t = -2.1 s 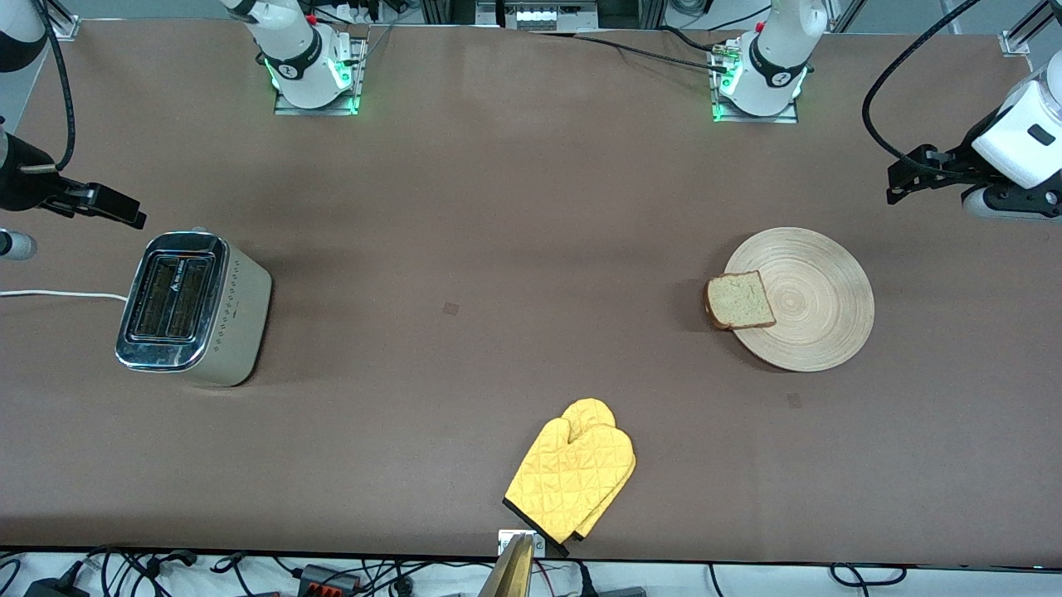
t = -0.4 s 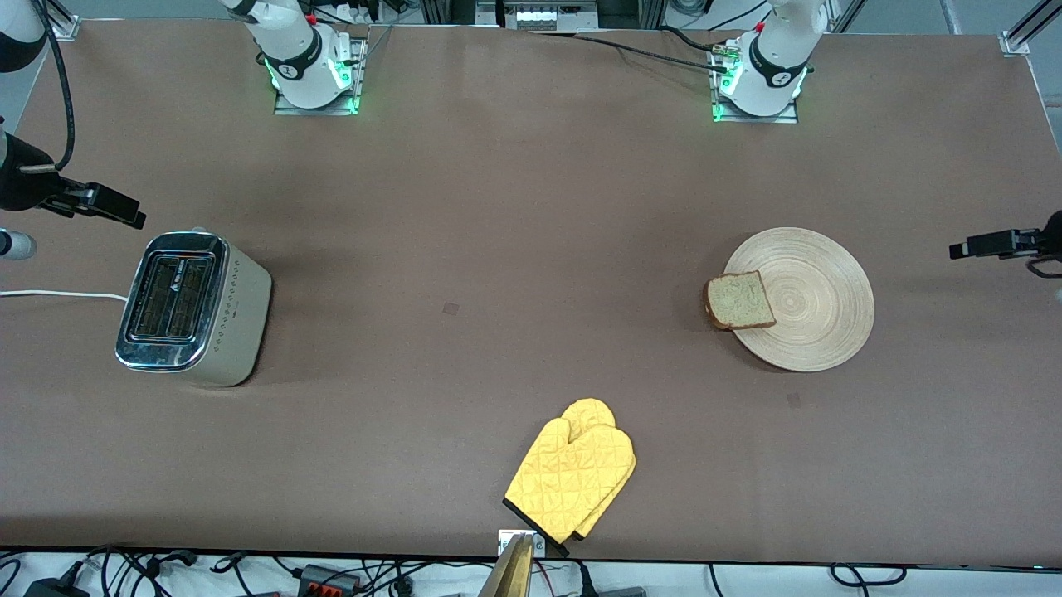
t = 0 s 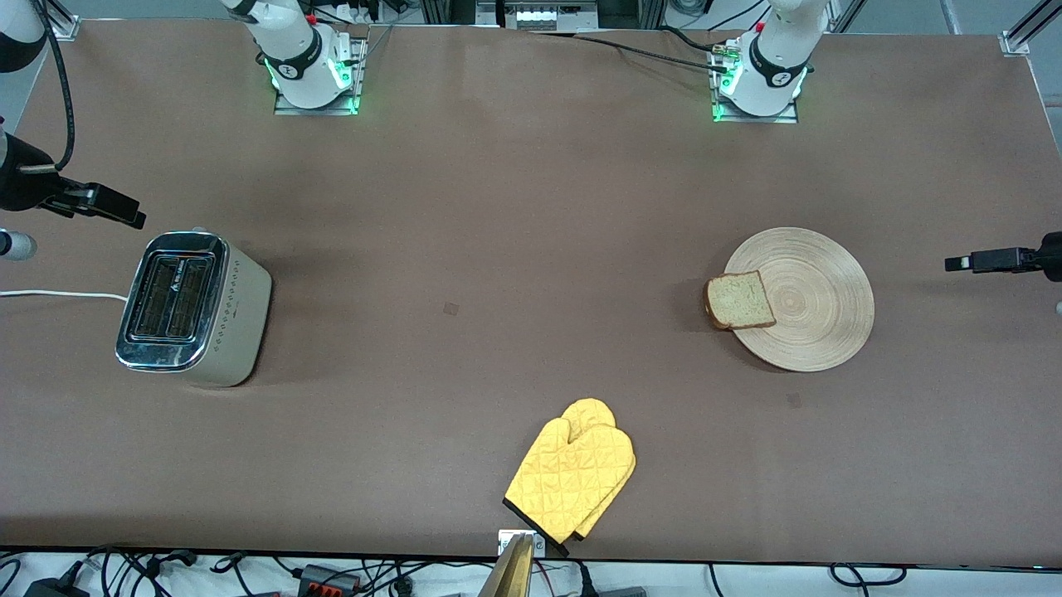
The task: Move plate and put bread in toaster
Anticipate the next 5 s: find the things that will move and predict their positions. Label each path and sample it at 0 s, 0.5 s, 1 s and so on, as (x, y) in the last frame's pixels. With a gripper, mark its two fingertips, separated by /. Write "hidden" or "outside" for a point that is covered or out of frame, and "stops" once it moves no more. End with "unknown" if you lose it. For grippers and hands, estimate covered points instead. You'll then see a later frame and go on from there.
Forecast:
round wooden plate: (798, 298) (798, 298) (798, 298) (797, 298) (788, 304) (731, 304) (646, 304) (567, 308) (539, 306) (532, 303) (525, 300)
slice of bread: (740, 300) (740, 300) (740, 300) (738, 302) (727, 307) (667, 301) (582, 300) (502, 307) (476, 306) (470, 303) (465, 300)
robot's left gripper: (946, 266)/(971, 269) (898, 294)/(909, 299) (864, 297)/(869, 303) (851, 297)/(852, 298) (851, 296)/(852, 298) (795, 311)/(795, 313) (682, 313)/(682, 315) (612, 309)/(613, 310) (583, 301)/(585, 303) (629, 309)/(639, 321) (723, 306)/(738, 330)
robot's right gripper: (77, 212)/(139, 222) (77, 212)/(139, 222) (77, 212)/(139, 222) (76, 212)/(138, 222) (75, 210)/(138, 221) (76, 208)/(138, 218) (80, 208)/(141, 218) (81, 208)/(142, 218) (81, 209)/(142, 219) (83, 210)/(144, 220) (144, 224)/(198, 228)

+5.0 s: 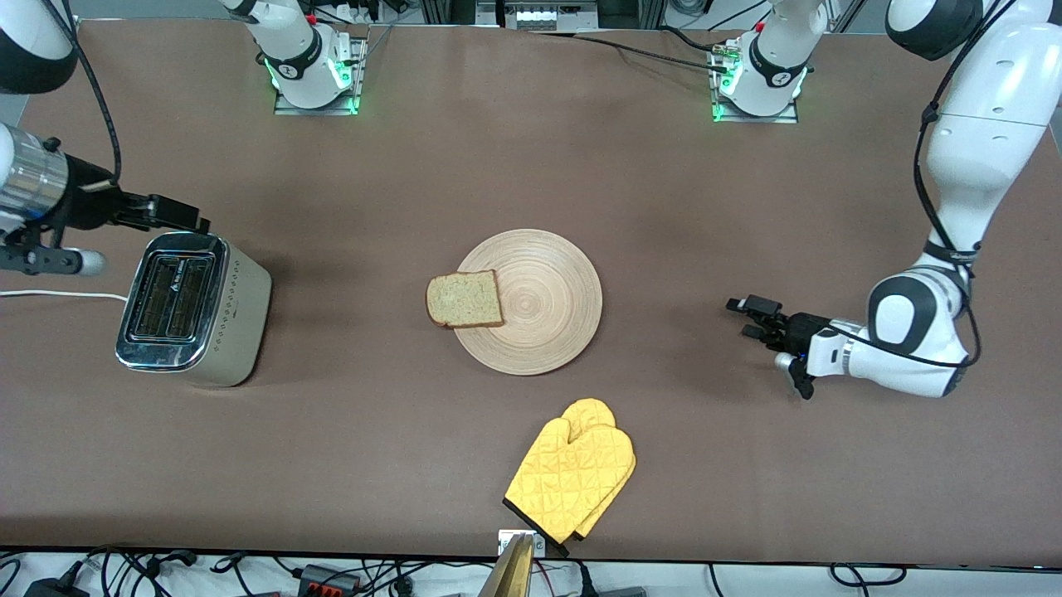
slice of bread: (465, 300) (465, 300) (465, 300) (465, 300) (465, 301) (465, 301) (464, 302) (449, 300) (353, 283) (223, 246) (130, 250)
robot's left gripper: (729, 304)/(743, 328) (799, 281)/(825, 303) (837, 257)/(889, 266) (906, 250)/(971, 248) (898, 208)/(965, 206) (887, 208)/(954, 208) (879, 207)/(946, 208) (879, 207)/(947, 209) (881, 203)/(949, 204) (877, 202)/(946, 203) (863, 199)/(932, 203)
robot's right gripper: (153, 226)/(206, 229) (253, 270)/(292, 274) (355, 296)/(395, 301) (389, 294)/(423, 302) (412, 296)/(446, 304) (427, 299)/(452, 304) (428, 303)/(440, 305) (429, 303)/(433, 304) (324, 286)/(327, 287) (196, 250)/(202, 249) (99, 257)/(107, 256)

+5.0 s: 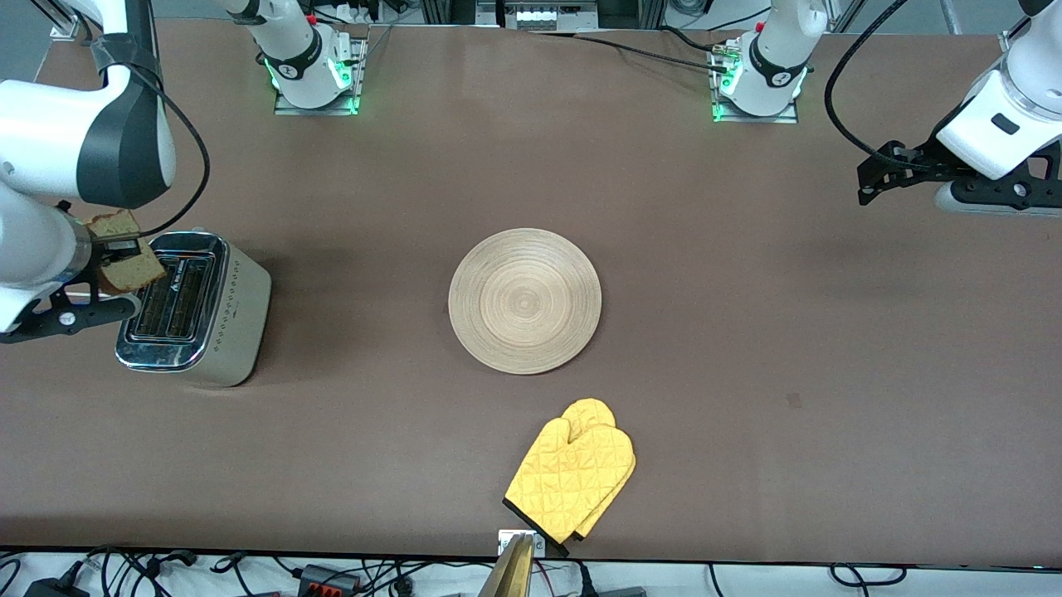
slice of bread: (123, 250) (131, 280) (146, 276) (153, 286) (162, 302) (170, 300) (179, 298) stops
robot's right gripper: (96, 259)/(103, 258) (105, 283)/(112, 282) (117, 280)/(124, 280) (125, 290)/(132, 290) (140, 311)/(146, 311) (153, 316)/(159, 316) (140, 321)/(178, 321) (115, 293)/(179, 294) (116, 287)/(177, 285) (74, 282)/(130, 285) (45, 233)/(108, 236)

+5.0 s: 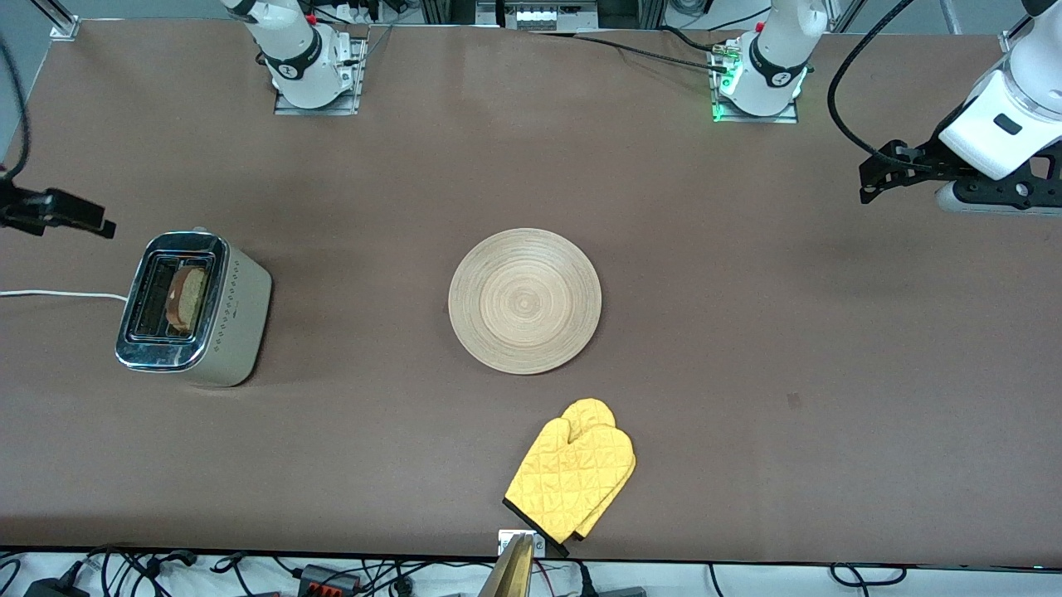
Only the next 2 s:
robot's right gripper: (47, 229)/(111, 232) (66, 227)/(134, 227) (68, 213)/(135, 216) stops

